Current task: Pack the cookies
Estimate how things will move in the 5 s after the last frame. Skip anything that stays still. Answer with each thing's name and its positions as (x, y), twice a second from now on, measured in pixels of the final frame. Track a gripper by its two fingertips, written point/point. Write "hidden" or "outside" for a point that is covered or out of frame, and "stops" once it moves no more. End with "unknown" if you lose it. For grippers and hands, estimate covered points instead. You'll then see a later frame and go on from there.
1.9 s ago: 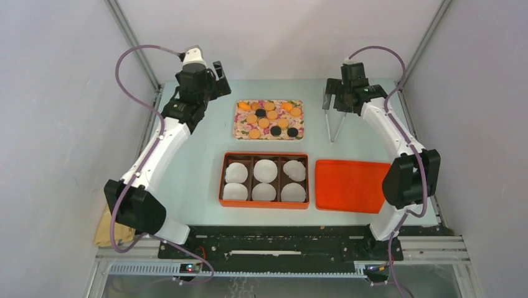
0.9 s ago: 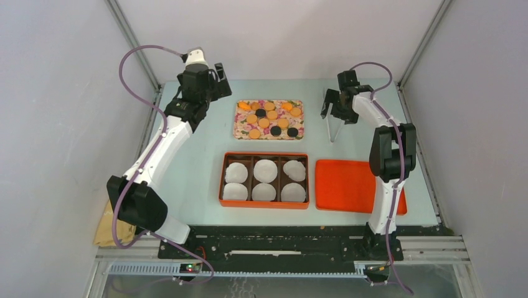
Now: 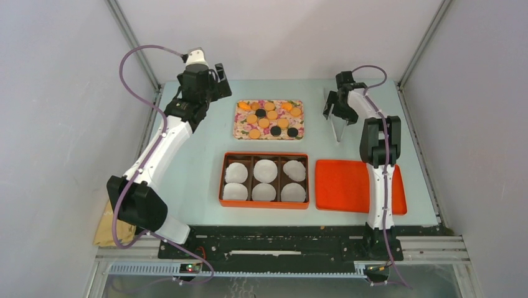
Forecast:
metal tongs with white handle: (337, 116) (339, 116) (341, 116) (339, 114) (341, 123) (321, 120) (311, 124) (305, 129) (301, 132) (303, 137) (300, 143)
robot's left gripper: (202, 90)/(225, 84) (201, 90)/(225, 84) (203, 90)/(226, 84) (207, 94)/(229, 87) (210, 96)/(232, 89) (239, 88)/(257, 81) (247, 102)/(262, 94) (211, 100)/(228, 89) (209, 107)/(227, 96) (210, 111)/(227, 101) (210, 116)/(227, 106)
robot's right gripper: (330, 118)/(348, 124) (332, 118)/(351, 123) (334, 121)/(352, 123) (334, 123)/(346, 123) (337, 130)/(346, 130) (316, 125)/(324, 124) (309, 133)/(317, 130) (302, 138)/(309, 135) (301, 143)/(308, 140) (303, 150)/(311, 146) (299, 152)/(309, 148)

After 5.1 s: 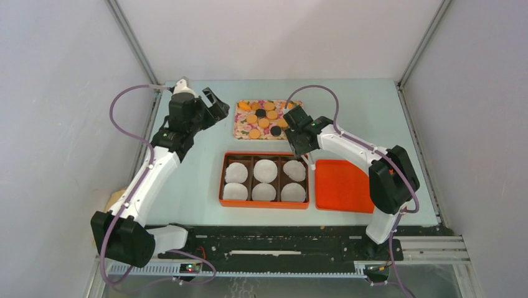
metal tongs with white handle: (299, 144) (301, 144) (291, 137) (252, 165) (251, 175) (251, 175) (254, 165) (282, 135) (284, 141) (286, 145) (280, 144)
black round cookie: hidden hidden hidden (231, 156) hidden hidden (238, 174) stops
robot's left gripper: (210, 116)/(227, 106) (211, 116)/(228, 106) (200, 116)/(218, 105) (147, 119)/(168, 102) (153, 124)/(175, 108) (155, 124)/(178, 108) (162, 122)/(184, 108) (171, 120)/(193, 107) stops
robot's right gripper: (299, 153)/(309, 149) (301, 153)/(310, 150) (290, 143)/(298, 139) (251, 172)/(259, 165) (254, 183)/(260, 176) (253, 182)/(261, 173) (256, 169)/(265, 161) (283, 143)/(293, 138) (284, 149)/(294, 145) (285, 151)/(294, 148) (283, 142)/(291, 139)

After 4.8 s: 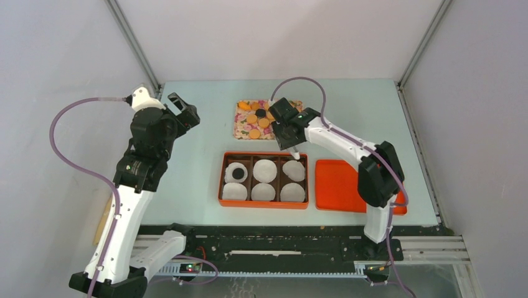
metal tongs with white handle: (285, 137) (271, 159) (262, 174) (257, 183) (252, 193) (252, 189) (262, 167) (285, 132) (290, 133) (292, 132) (293, 124)
black round cookie: hidden (244, 157) hidden hidden hidden hidden (235, 193) stops
orange round cookie: hidden (284, 120) (284, 120) (284, 120) (284, 120) (284, 120) (284, 120) hidden hidden hidden (281, 109)
robot's right gripper: (283, 147)/(291, 144) (276, 152)/(284, 147) (262, 195)/(268, 188) (259, 203)/(265, 195) (254, 200)/(260, 192) (252, 199)/(260, 189) (260, 170)/(269, 163) (284, 140)/(293, 137) (293, 138)/(302, 135) (291, 140)/(299, 137) (291, 130)/(300, 128)

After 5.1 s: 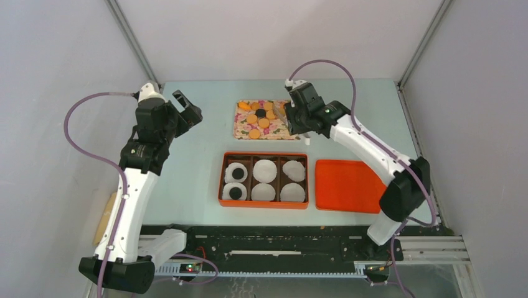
metal tongs with white handle: (293, 123) (273, 171) (278, 179) (277, 179) (281, 148) (280, 138) (275, 138) (279, 140) (284, 160) (289, 201) (289, 208)
orange round cookie: (281, 109) (256, 161) (263, 171) stops
orange round cookie: (264, 123) (264, 123) (264, 123) (264, 123) (264, 123) (264, 123) (264, 123) (269, 119) (263, 137) (264, 182) (265, 192)
robot's right gripper: (290, 130)/(299, 127) (275, 178)/(283, 172) (279, 185)/(287, 180) (278, 185)/(289, 177) (274, 152)/(286, 146) (279, 148)/(288, 144) (271, 142)/(281, 138) (277, 142)/(282, 141) (286, 153)/(292, 150) (294, 211)/(299, 206) (290, 215)/(297, 209)

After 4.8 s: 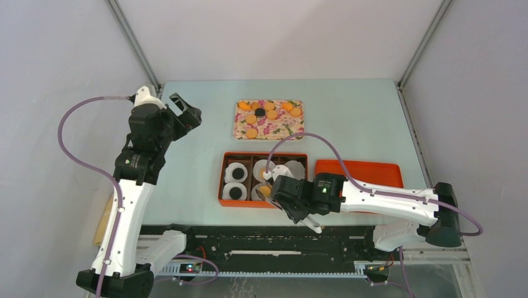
metal tongs with white handle: (290, 208) (287, 208) (285, 168) (285, 142) (283, 132) (284, 130) (294, 131) (308, 161) (314, 187) (310, 193) (314, 206)
orange round cookie: (272, 115) (272, 115) (272, 115) (272, 115) (272, 115) (275, 113) (284, 110) (295, 139) (298, 168) (295, 172) (295, 174)
robot's right gripper: (292, 215)/(297, 209) (286, 215)/(297, 205) (286, 177)/(295, 171) (285, 149)/(293, 146) (281, 139)/(292, 135) (281, 133)/(286, 132) (292, 137)/(298, 134) (309, 184)/(316, 181) (316, 194)/(323, 191) (309, 193)/(323, 187) (299, 168)/(313, 162)

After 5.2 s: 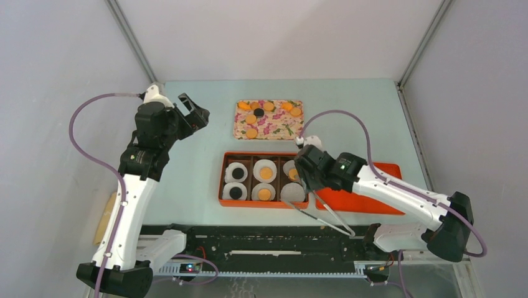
metal tongs with white handle: (320, 213) (322, 235) (322, 238) (322, 238) (321, 236) (318, 235) (316, 234) stops
robot's left gripper: (187, 123)/(207, 111) (197, 123)/(218, 114) (198, 123)/(218, 114) (197, 124)/(218, 114) (196, 124)/(217, 115) (196, 125)/(216, 116) (196, 127)/(217, 117) (197, 127)/(218, 118) stops
robot's right gripper: (306, 185)/(321, 179) (315, 208)/(333, 202) (303, 234)/(317, 228) (297, 239)/(311, 231) (290, 229)/(301, 220) (289, 231)/(293, 227) (291, 221)/(291, 221) (299, 212)/(306, 208) (301, 242)/(316, 226) (301, 237)/(314, 223) (306, 223)/(308, 221)

